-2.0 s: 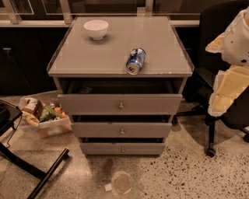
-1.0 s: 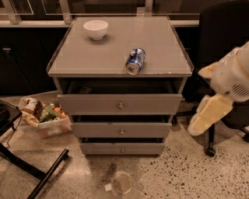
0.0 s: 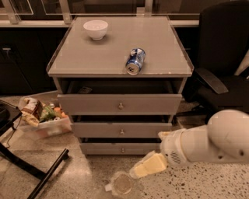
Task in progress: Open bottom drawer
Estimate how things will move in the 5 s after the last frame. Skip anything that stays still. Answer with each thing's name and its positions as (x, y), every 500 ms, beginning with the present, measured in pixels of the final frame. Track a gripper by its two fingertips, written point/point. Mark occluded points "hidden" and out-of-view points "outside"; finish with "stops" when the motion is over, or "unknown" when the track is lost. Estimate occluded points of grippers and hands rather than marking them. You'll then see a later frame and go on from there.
gripper with yellow fingers: (132, 175)/(159, 134) (132, 169)/(161, 132) (134, 168)/(163, 137) (137, 167)/(166, 143) (140, 165)/(168, 146) (139, 165)/(165, 148) (138, 166)/(163, 151) (136, 164)/(159, 150) (131, 160)/(149, 149) (132, 153)/(138, 148) (133, 147)/(135, 144)

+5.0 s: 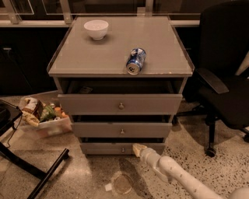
gripper with yellow fingers: (133, 147)/(135, 144) (132, 145)/(133, 142) (132, 144)/(133, 141) (132, 143)/(134, 140) (133, 143)/(135, 140) (132, 141)/(135, 138) (131, 141)/(134, 138) (133, 141)/(135, 138) (134, 142)/(136, 138) stops

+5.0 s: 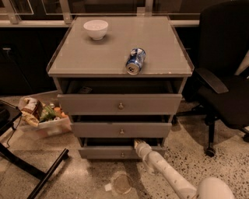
gripper with yellow fingers: (135, 143)/(137, 140) (136, 147)/(137, 144) (137, 150)/(138, 147) (137, 152)/(139, 150) (138, 153)/(140, 150) (141, 153)/(143, 149) (144, 152)/(146, 148) (142, 151)/(144, 146) (141, 151)/(143, 146) stops

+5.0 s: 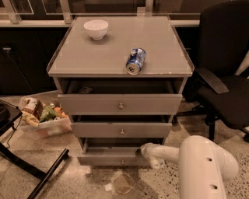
gripper with yellow fingers: (140, 151)/(142, 147) (140, 151)/(145, 145) (139, 150)/(149, 143) (136, 155)/(153, 140) (135, 156)/(155, 139) (134, 155)/(153, 140) (133, 152)/(142, 143) (135, 152)/(139, 148) (134, 153)/(139, 148) stops

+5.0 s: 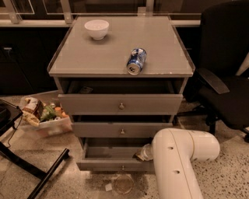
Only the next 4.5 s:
gray bottom drawer: (122, 155) (122, 157) (122, 161) (122, 161) (122, 162) (122, 164) (122, 168) stops
gripper with yellow fingers: (135, 155)/(141, 150) (135, 161)/(143, 146) (136, 169)/(144, 144) (138, 170)/(144, 145) (138, 171)/(144, 146) (137, 175)/(145, 151) (136, 182)/(145, 157) (135, 184)/(145, 157) (134, 185)/(146, 156) (134, 185)/(147, 155)

